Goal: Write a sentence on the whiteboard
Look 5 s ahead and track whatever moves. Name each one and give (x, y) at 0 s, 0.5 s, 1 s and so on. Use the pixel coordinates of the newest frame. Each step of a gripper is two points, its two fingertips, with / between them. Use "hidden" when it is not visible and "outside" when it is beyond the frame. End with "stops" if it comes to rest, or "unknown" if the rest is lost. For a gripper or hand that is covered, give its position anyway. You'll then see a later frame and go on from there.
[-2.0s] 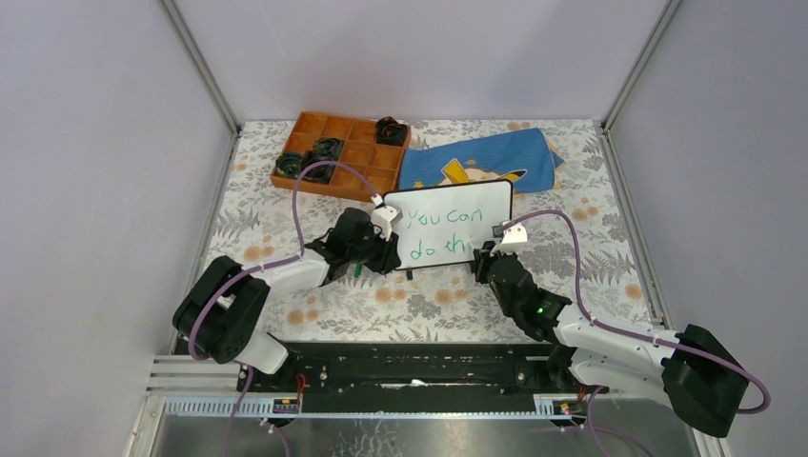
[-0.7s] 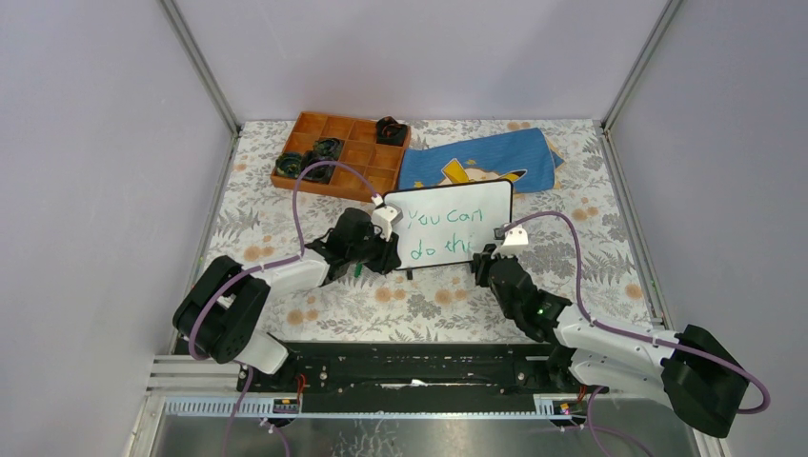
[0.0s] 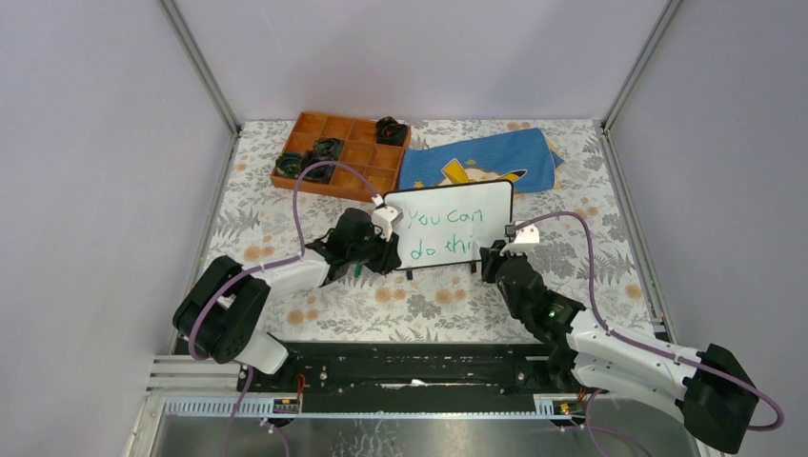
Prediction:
white marker: (484, 251) (486, 248) (486, 245) (484, 244) (481, 244) (483, 246) (484, 249) (484, 252) (480, 256) (487, 258) (507, 260)
robot's right gripper: (484, 248)/(486, 248) (486, 245)/(488, 245) (486, 243)/(489, 243) (484, 242)/(486, 242) (480, 243)/(482, 243) (481, 246)/(483, 246) (487, 249)/(489, 249) (485, 254)/(487, 254) (478, 257)/(480, 256) (485, 256)/(487, 255) (511, 256)/(513, 256)

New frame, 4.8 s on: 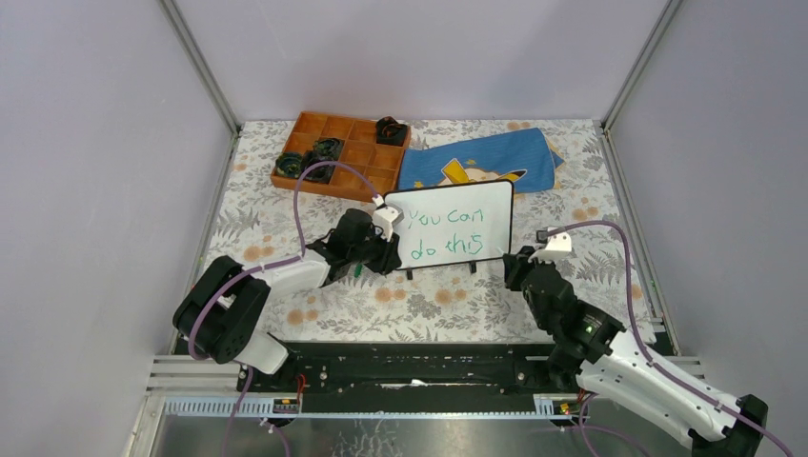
robot's left gripper: (394, 258)/(401, 262) (394, 257)/(401, 262) (393, 257)/(401, 262) (393, 257)/(401, 262) (393, 257)/(401, 262) (393, 257)/(401, 262) (393, 257)/(401, 262) (393, 257)/(400, 262) (390, 255)/(402, 263) (380, 251)/(400, 264) (352, 237)/(380, 251)

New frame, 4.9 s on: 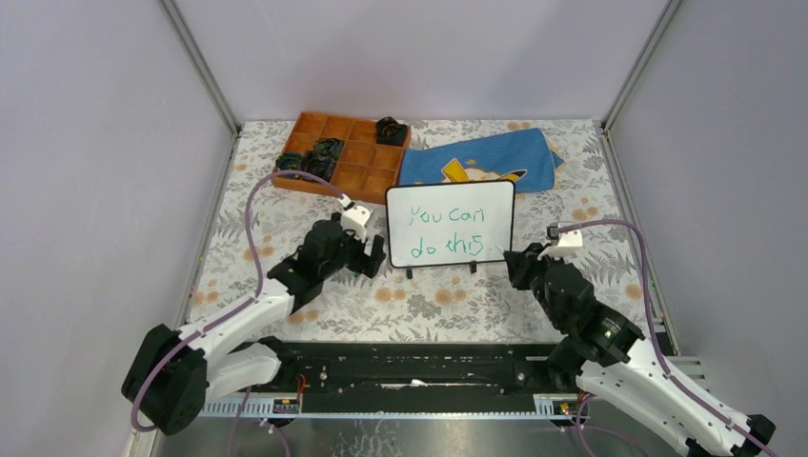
robot's left gripper: (360, 239)/(385, 254) (302, 227)/(336, 220) (307, 243)/(338, 231) (338, 257)/(364, 257) (347, 265)/(363, 266) (348, 268)/(360, 270) (349, 268)/(361, 269) stops

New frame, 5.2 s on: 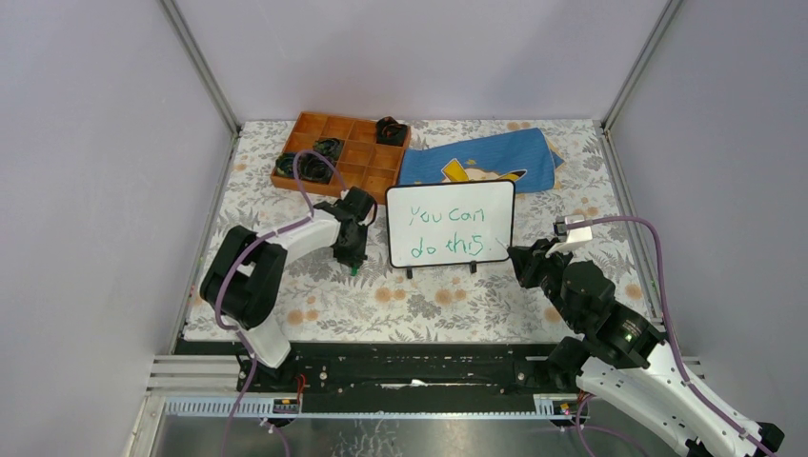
white marker: (510, 249) (508, 249) (491, 235) (479, 187) (465, 145) (440, 160) (451, 197) (418, 198) (404, 193) (393, 193) (387, 193)
green marker cap: (355, 268) (349, 243) (351, 204) (357, 181) (355, 161) (335, 148) (342, 143) (342, 150) (341, 155) stops
robot's left gripper: (354, 264)/(357, 264) (347, 238)/(351, 238) (351, 197)/(354, 196) (368, 178)/(369, 178) (352, 151)/(352, 151) (328, 139)/(328, 139) (339, 135)/(338, 135) (336, 138)/(335, 138) (336, 149)/(334, 149) stops
robot's right gripper: (510, 247)/(513, 247) (508, 247)/(511, 247) (491, 233)/(493, 232) (475, 193)/(477, 192) (462, 127)/(464, 126) (442, 167)/(444, 165) (452, 193)/(454, 191) (416, 199)/(417, 197) (403, 193)/(404, 190) (393, 192)/(394, 189) (387, 190)/(389, 188)

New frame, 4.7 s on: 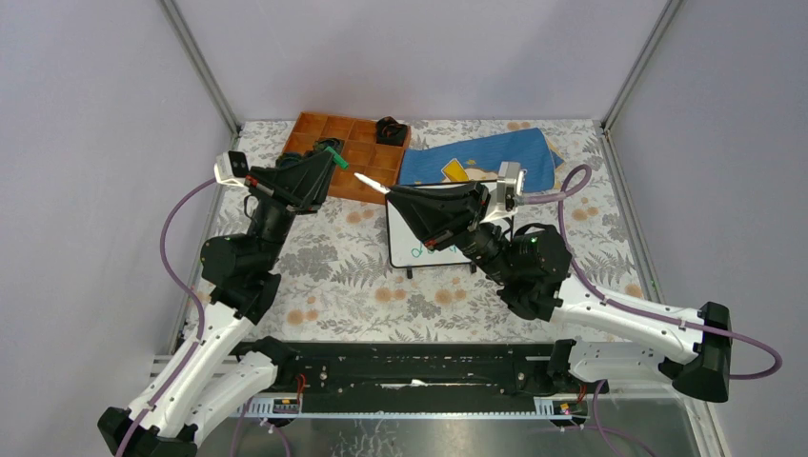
white marker: (389, 193) (386, 193) (383, 193) (382, 190) (381, 190) (380, 191) (377, 187) (379, 183) (381, 180) (392, 170) (396, 166)
green marker cap: (337, 157) (339, 158) (341, 160) (341, 161) (341, 162) (343, 163) (344, 163) (349, 164) (353, 163) (365, 147) (369, 141)
robot's left gripper: (332, 150)/(330, 149) (334, 151)/(332, 150) (335, 152)/(333, 152) (335, 153)/(333, 153) (336, 154)/(334, 154) (339, 156)/(337, 155) (342, 157)/(341, 157) (344, 157)/(343, 157) (352, 158)/(350, 158) (359, 145)/(358, 145) (367, 132)/(367, 132)
robot's right gripper: (389, 190)/(391, 188) (384, 191)/(385, 189) (383, 190)/(384, 188) (384, 188)/(386, 186) (383, 189)/(384, 186) (382, 188)/(383, 186) (380, 186)/(382, 183) (379, 181)/(381, 179) (380, 177)/(381, 175) (387, 171)/(389, 169) (397, 163)/(398, 160)

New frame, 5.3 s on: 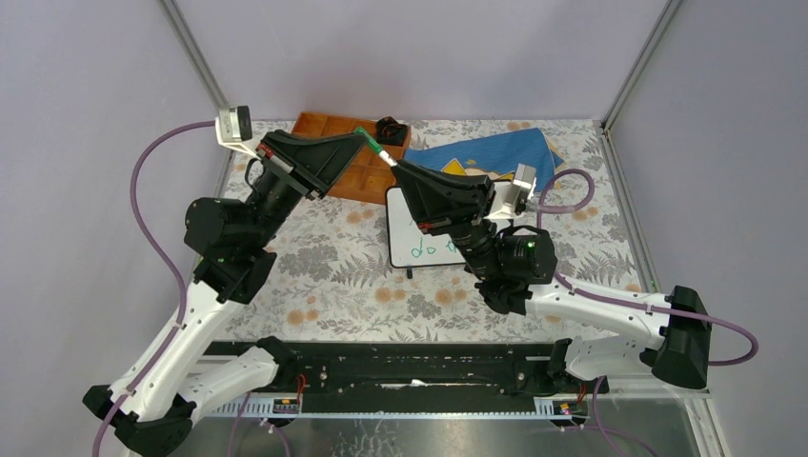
white marker: (396, 165) (394, 167) (393, 171) (393, 168) (397, 167) (401, 166) (403, 165) (401, 173) (395, 192) (396, 200) (399, 201)
green marker cap: (370, 140) (367, 144) (365, 149) (367, 147) (372, 144) (377, 143) (378, 142) (375, 151) (366, 172) stops
robot's left gripper: (366, 133)/(365, 134) (365, 135)/(364, 136) (369, 136)/(369, 136) (373, 134)/(372, 134) (379, 134)/(379, 134) (388, 133)/(387, 133) (386, 132)/(386, 132) (386, 134)/(385, 134) (368, 165)/(368, 165) (373, 169)/(373, 169) (365, 166)/(365, 166)
robot's right gripper: (396, 164)/(398, 161) (393, 168)/(394, 165) (391, 169)/(392, 166) (392, 166)/(394, 164) (395, 163)/(396, 161) (397, 162)/(399, 160) (396, 162)/(398, 160) (396, 164)/(398, 161) (388, 189)/(390, 186) (393, 198)/(395, 195) (384, 222)/(392, 209)

